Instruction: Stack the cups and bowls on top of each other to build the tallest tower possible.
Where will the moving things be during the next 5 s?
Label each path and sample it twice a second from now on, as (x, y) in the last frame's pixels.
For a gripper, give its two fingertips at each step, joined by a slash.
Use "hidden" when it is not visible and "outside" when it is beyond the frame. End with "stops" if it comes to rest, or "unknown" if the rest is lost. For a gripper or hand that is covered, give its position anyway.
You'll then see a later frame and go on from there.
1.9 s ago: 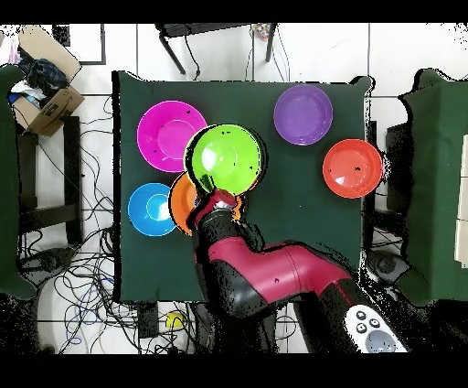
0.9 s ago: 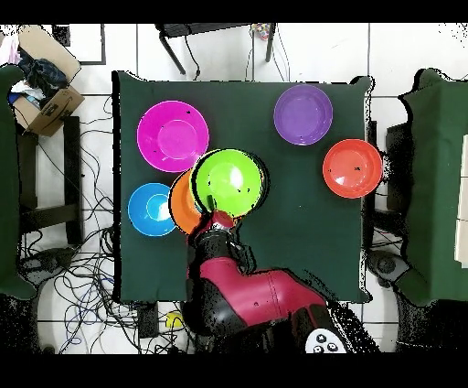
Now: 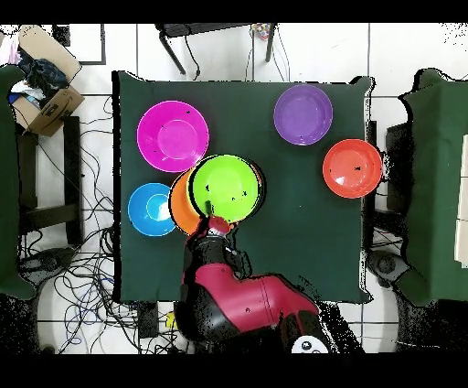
green bowl: (224, 189) (221, 187) (217, 186) (213, 187) (212, 187) (214, 187) (216, 187) (216, 187) (216, 188) (217, 190) (217, 192)
gripper: (207, 205)/(207, 205) (203, 207)/(203, 207) (200, 201)/(200, 201) (195, 203)/(195, 203) (195, 203)/(195, 203) (197, 203)/(197, 203) (198, 203)/(198, 203) (199, 203)/(199, 203) (199, 203)/(199, 203) (200, 206)/(200, 206) (201, 208)/(201, 208)

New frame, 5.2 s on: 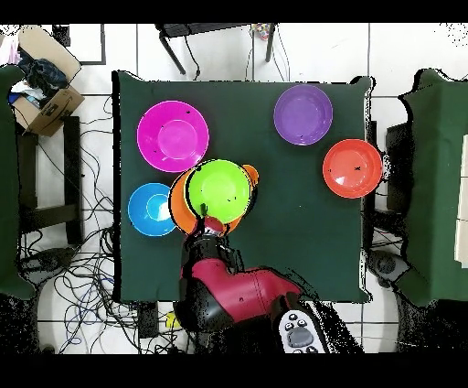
green bowl: (217, 192) (220, 196) (223, 198) (220, 198) (218, 198) (219, 200) (217, 203) (208, 205) (210, 208) (212, 212) (211, 214)
gripper: (201, 208)/(201, 208) (204, 214)/(204, 214) (206, 215)/(206, 215) (203, 216)/(203, 216) (200, 215)/(200, 215) (199, 216)/(199, 216) (192, 219)/(192, 219) (187, 221)/(187, 221) (188, 223)/(188, 223) (192, 227)/(192, 227) (191, 229)/(191, 229)

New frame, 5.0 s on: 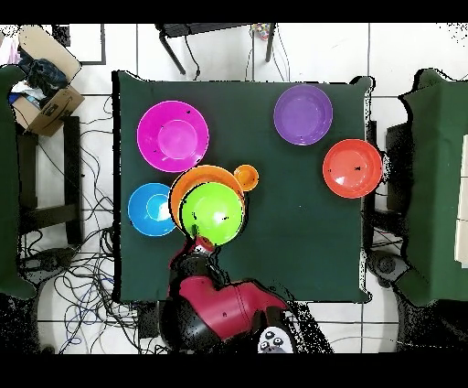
green bowl: (211, 214) (211, 213) (212, 212) (214, 207) (211, 201) (208, 198) (210, 201) (212, 203) stops
gripper: (191, 229)/(191, 229) (190, 227)/(190, 227) (192, 227)/(192, 227) (194, 221)/(194, 221) (191, 215)/(191, 215) (186, 214)/(186, 214) (190, 216)/(190, 216) (195, 220)/(195, 220) (196, 220)/(196, 220) (194, 221)/(197, 218) (195, 223)/(204, 213)

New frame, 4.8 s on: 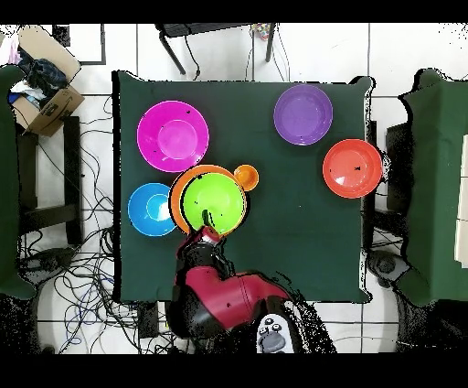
gripper: (192, 223)/(201, 214) (194, 223)/(204, 213) (194, 222)/(203, 213) (186, 221)/(195, 211) (184, 222)/(193, 213) (200, 218)/(211, 208) (268, 215)/(283, 207) (302, 218)/(317, 211) (311, 193)/(325, 185) (329, 163)/(342, 153) (336, 136)/(348, 123)

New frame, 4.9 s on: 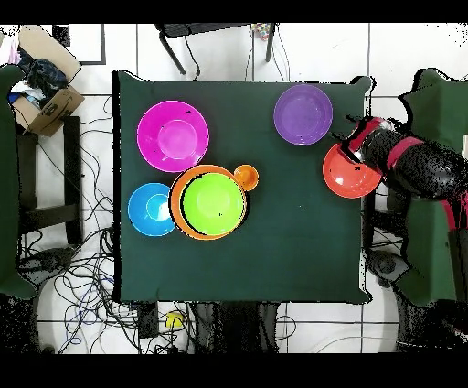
gripper: (335, 134)/(347, 121) (329, 125)/(340, 111) (328, 129)/(338, 115) (327, 133)/(337, 120) (328, 143)/(338, 130) (330, 150)/(340, 138) (337, 157)/(346, 145) (341, 166)/(350, 154) (334, 177)/(343, 165) (332, 175)/(341, 163) (328, 175)/(337, 163)

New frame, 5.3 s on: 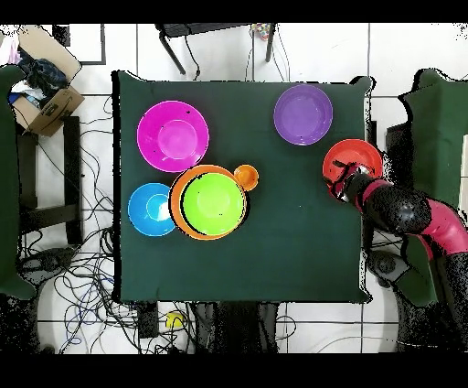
red bowl: (352, 168) (352, 168) (352, 168) (352, 168) (349, 166) (346, 166) (341, 169) (338, 170) (336, 168) (328, 165) (332, 164)
gripper: (326, 177)/(334, 165) (321, 179)/(330, 168) (321, 183)/(330, 172) (321, 185)/(329, 174) (315, 188)/(324, 177) (316, 193)/(324, 183) (315, 195)/(323, 185) (316, 196)/(324, 186) (318, 197)/(326, 186) (334, 193)/(343, 183) (352, 190)/(361, 179)

